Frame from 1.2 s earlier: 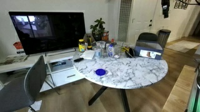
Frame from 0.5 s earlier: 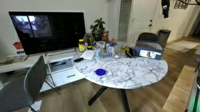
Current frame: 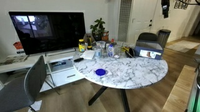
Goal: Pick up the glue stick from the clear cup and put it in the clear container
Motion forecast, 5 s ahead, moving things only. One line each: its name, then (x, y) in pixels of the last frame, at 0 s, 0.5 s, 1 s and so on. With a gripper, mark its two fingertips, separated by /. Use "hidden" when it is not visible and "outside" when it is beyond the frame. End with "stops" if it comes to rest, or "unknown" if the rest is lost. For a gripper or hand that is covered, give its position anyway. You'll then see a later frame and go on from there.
gripper: (166, 18)/(165, 15) (144, 18)/(141, 16) (125, 22)/(119, 22) (117, 27)/(109, 28) (114, 31)/(107, 32) (113, 31)/(106, 32) (108, 36)/(101, 37) (105, 40)/(98, 40) (104, 42)/(98, 42) (103, 44)/(99, 44) (102, 44)/(98, 44)

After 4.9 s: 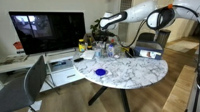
glue stick with red cap: hidden hidden hidden (100, 41) (105, 35) (109, 36) (114, 37) (116, 39) (115, 42) (115, 46) (116, 50)
gripper: (102, 44)/(98, 44) (102, 45)/(97, 45) (101, 45)/(98, 45) (101, 41)/(98, 41) (106, 36)/(103, 36) (117, 33)/(113, 35) (120, 34)/(117, 36) (117, 40)/(114, 41) (117, 44)/(114, 44) (117, 47)/(114, 47) (118, 46)/(113, 46)

